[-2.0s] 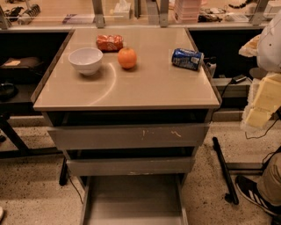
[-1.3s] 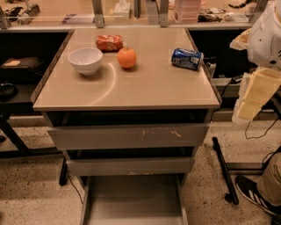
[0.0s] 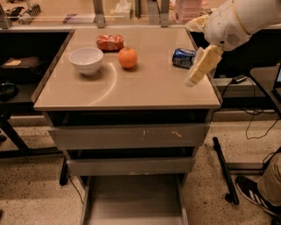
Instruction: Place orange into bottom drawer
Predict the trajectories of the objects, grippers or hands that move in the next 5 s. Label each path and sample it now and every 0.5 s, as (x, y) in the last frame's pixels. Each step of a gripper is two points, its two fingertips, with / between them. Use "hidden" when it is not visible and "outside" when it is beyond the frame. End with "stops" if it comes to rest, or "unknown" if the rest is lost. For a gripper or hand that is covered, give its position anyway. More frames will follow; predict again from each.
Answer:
robot gripper: (189, 84)/(187, 27) (186, 84)/(185, 27) (180, 83)/(186, 29) (170, 79)/(185, 30) (157, 67)/(183, 25) (153, 65)/(178, 24) (149, 64)/(174, 23) (143, 65)/(167, 29) (140, 67)/(163, 33) (137, 68)/(158, 36) (131, 69)/(150, 38)

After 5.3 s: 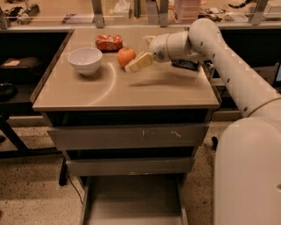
orange: (127, 58) (127, 58) (127, 58) (127, 58) (125, 59) (125, 59) (123, 60) (121, 63) (126, 68) (133, 74) (141, 80)
robot gripper: (127, 69)/(144, 39) (125, 70)/(140, 41) (123, 70)/(136, 44) (121, 69)/(129, 48) (121, 66)/(125, 51) (121, 66)/(125, 51) (119, 66)/(123, 52) (116, 69)/(121, 55) (120, 75)/(127, 59) (127, 82)/(136, 64) (134, 90)/(146, 69)

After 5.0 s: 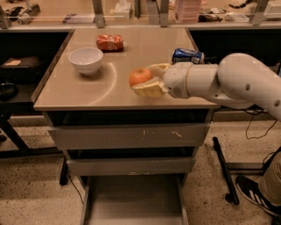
orange: (141, 80) (148, 101) (157, 120) (158, 118) (154, 120) (154, 140) (161, 156) (168, 165) (165, 171) (164, 182) (162, 192)
robot gripper: (134, 90)/(146, 69) (141, 112)/(153, 89) (150, 132)/(162, 106) (151, 131)/(164, 104) (147, 133)/(159, 106) (147, 151)/(159, 127) (155, 166)/(165, 144) (162, 175)/(172, 154) (160, 181)/(169, 161) (159, 192)/(167, 172) (157, 202)/(164, 182)

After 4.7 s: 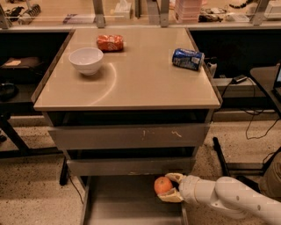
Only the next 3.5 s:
orange: (163, 186) (162, 192) (155, 193) (146, 195) (143, 197) (141, 200) (141, 204) (141, 204)
robot gripper: (159, 196)/(166, 176) (157, 202)/(164, 182) (150, 202)/(157, 184) (142, 203)/(149, 186) (139, 205)/(146, 189) (137, 208)/(144, 192) (137, 212)/(144, 196) (137, 211)/(144, 195)

